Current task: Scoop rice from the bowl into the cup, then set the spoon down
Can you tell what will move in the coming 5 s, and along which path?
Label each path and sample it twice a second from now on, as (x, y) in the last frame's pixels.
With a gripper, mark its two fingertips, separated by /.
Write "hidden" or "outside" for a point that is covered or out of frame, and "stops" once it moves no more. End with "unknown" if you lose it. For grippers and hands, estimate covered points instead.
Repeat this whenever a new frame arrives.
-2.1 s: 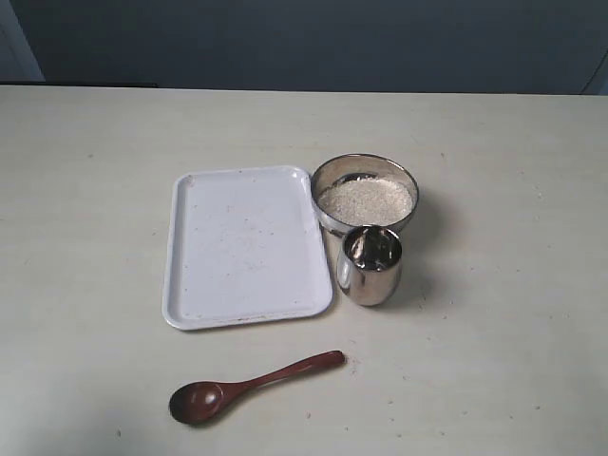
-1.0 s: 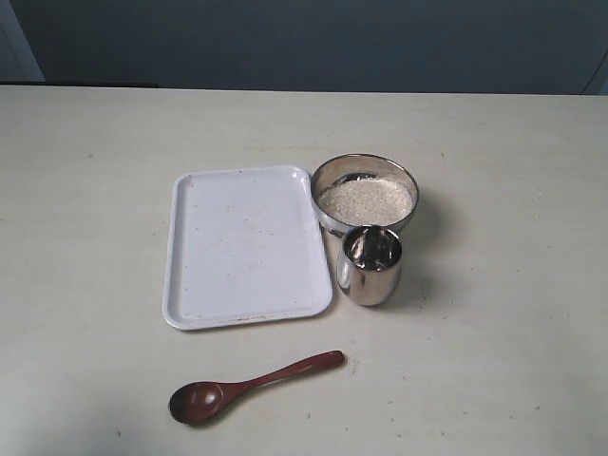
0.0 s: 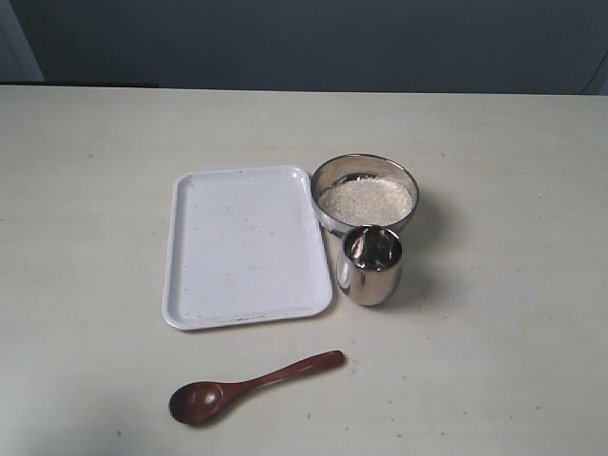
dark red wooden spoon: (255, 385) (255, 385) (255, 385) (255, 385) (255, 385) (255, 385) (256, 381) (259, 343) (278, 278) (354, 213) (429, 149)
black robot gripper: outside outside outside (414, 186)/(388, 136) (368, 266)/(351, 228) (321, 345)/(314, 321) (302, 378)/(299, 363) (308, 344)/(306, 332) (332, 280)/(330, 267) (403, 219)/(401, 206) (474, 158)/(471, 145)

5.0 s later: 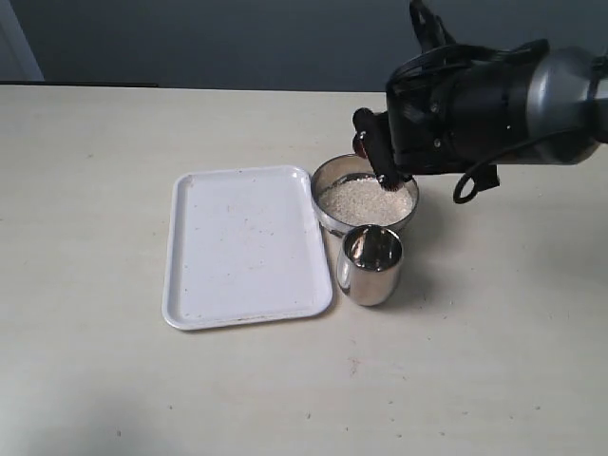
dark red wooden spoon: (429, 149) (425, 177) (412, 188) (410, 192) (407, 196) (406, 198) (413, 198) (422, 205) (431, 217) (440, 228) (442, 236)
black robot gripper: (474, 158)/(471, 145) (463, 185)/(460, 173) (449, 194)/(447, 181) (446, 198)/(445, 186) (443, 202)/(443, 190) (442, 204)/(443, 192) (447, 208)/(450, 196) (455, 219)/(459, 207) (466, 234)/(470, 221) (476, 249)/(480, 236) (480, 254)/(485, 241)

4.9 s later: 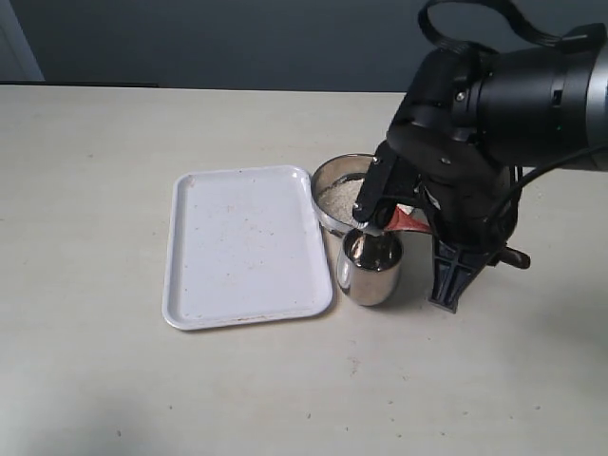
black robot gripper: (479, 252)/(484, 239) (486, 261)/(491, 249) (483, 257)/(485, 245) (481, 254)/(484, 242) (480, 251)/(482, 239) (480, 251)/(482, 238) (479, 250)/(480, 237) (477, 246)/(478, 234) (477, 241)/(477, 228) (478, 236)/(478, 224) (478, 228)/(478, 216)

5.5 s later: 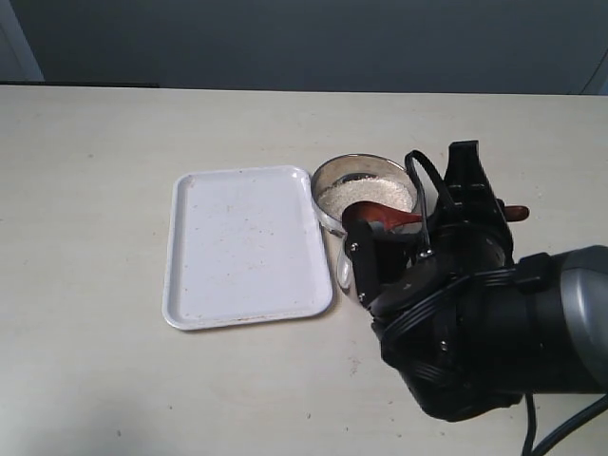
dark red wooden spoon: (434, 216) (438, 218) (443, 219) (336, 231) (251, 241) (253, 242) (247, 244) (244, 246) (245, 252) (241, 267) (241, 267)
black robot gripper: (477, 220)/(477, 208) (484, 226)/(484, 213) (490, 231)/(491, 219) (383, 253)/(387, 241) (296, 270)/(303, 259) (292, 266)/(298, 255) (282, 269)/(288, 258) (278, 274)/(284, 263) (279, 279)/(286, 264) (289, 264)/(301, 236) (334, 171)/(355, 144)

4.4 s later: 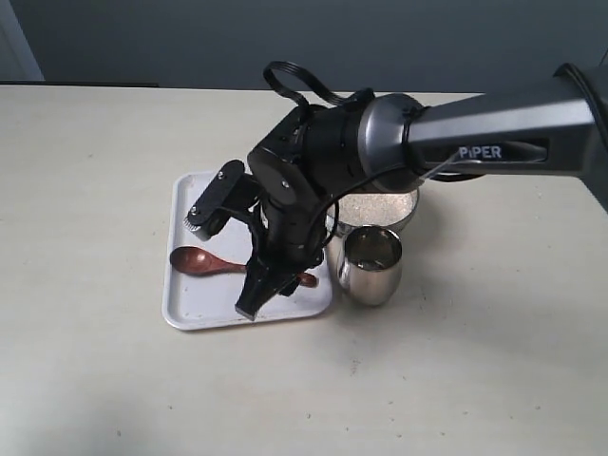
black robot gripper: (277, 288)/(288, 258) (334, 171)/(355, 144) outside outside outside outside outside outside outside outside outside

